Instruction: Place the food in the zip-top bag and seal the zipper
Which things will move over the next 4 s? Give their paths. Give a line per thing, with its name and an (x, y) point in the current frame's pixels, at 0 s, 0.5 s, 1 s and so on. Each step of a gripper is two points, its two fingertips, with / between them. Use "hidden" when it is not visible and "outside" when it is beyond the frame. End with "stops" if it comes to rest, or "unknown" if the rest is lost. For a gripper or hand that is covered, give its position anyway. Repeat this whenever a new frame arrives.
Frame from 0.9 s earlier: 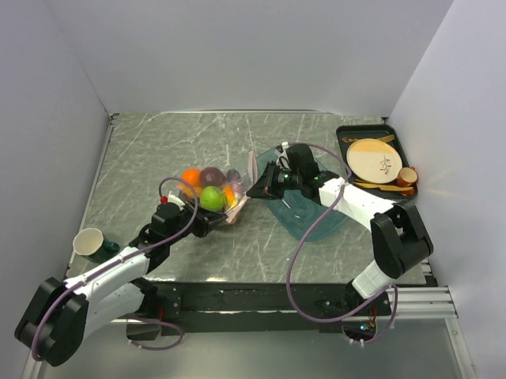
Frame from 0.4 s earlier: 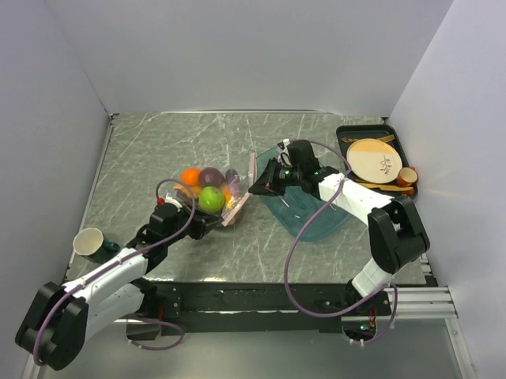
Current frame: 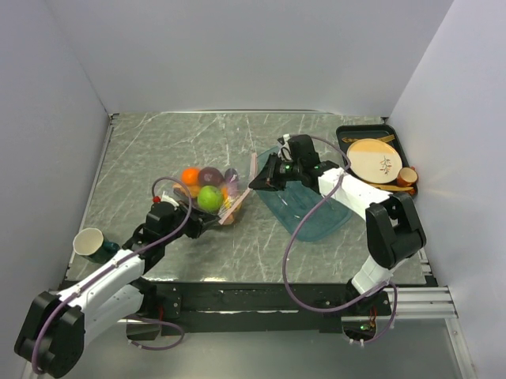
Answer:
robot's left gripper: (217, 216)/(217, 216) (214, 220)/(214, 220) (212, 222)/(212, 222) (212, 224)/(212, 224) (208, 224)/(211, 218) (188, 188)/(206, 173) (193, 165)/(214, 154) (195, 167)/(216, 156) (190, 169)/(212, 157)
robot's right gripper: (251, 185)/(252, 186) (258, 180)/(259, 181) (263, 169)/(264, 169) (264, 167)/(264, 167) (262, 163)/(267, 167) (290, 147)/(301, 154) (324, 169)/(336, 178) (285, 212)/(298, 217) (252, 197)/(265, 200)

